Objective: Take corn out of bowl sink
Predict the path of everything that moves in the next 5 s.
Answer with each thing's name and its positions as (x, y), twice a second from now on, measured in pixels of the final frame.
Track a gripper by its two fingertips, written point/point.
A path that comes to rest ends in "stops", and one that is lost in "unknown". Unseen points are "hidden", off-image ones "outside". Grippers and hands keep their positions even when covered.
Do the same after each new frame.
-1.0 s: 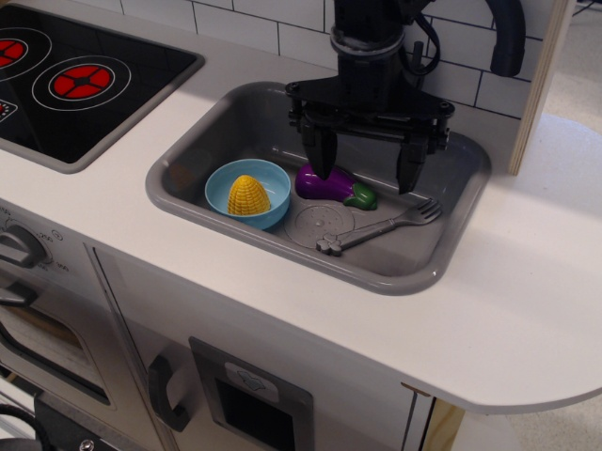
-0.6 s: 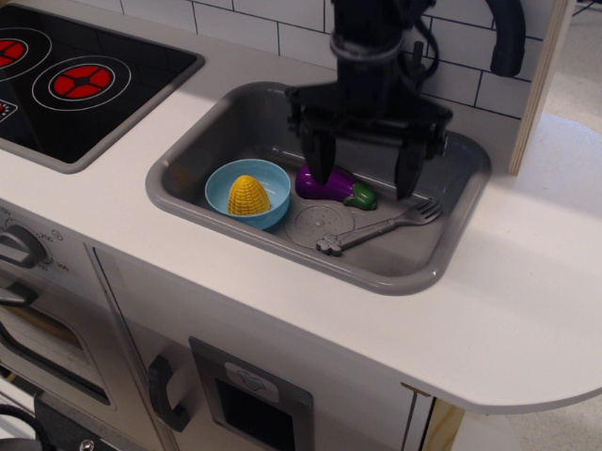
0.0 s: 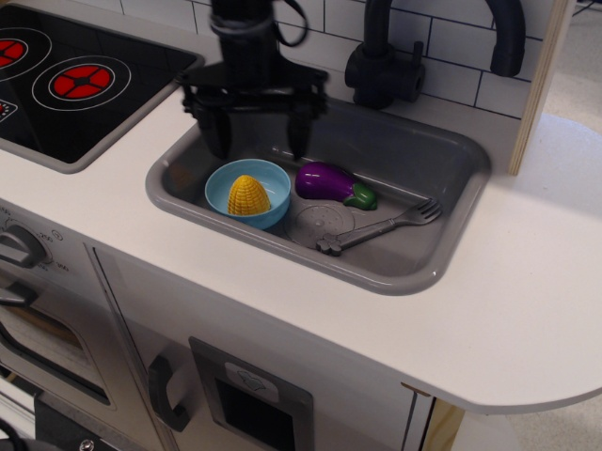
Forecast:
yellow toy corn: (248, 197) (248, 197) (248, 197) (246, 198) (244, 199) (238, 196) (231, 192) (272, 171) (343, 211) (361, 253) (367, 266)
black robot gripper: (221, 158)/(298, 158) (180, 151)/(252, 145) (184, 153)/(253, 145) (195, 172)/(258, 165) (206, 192)/(263, 186) (209, 194)/(261, 190) (207, 186)/(253, 182) (245, 167)/(294, 161) (318, 205)/(366, 199) (333, 251)/(384, 246) (326, 267)/(401, 265)

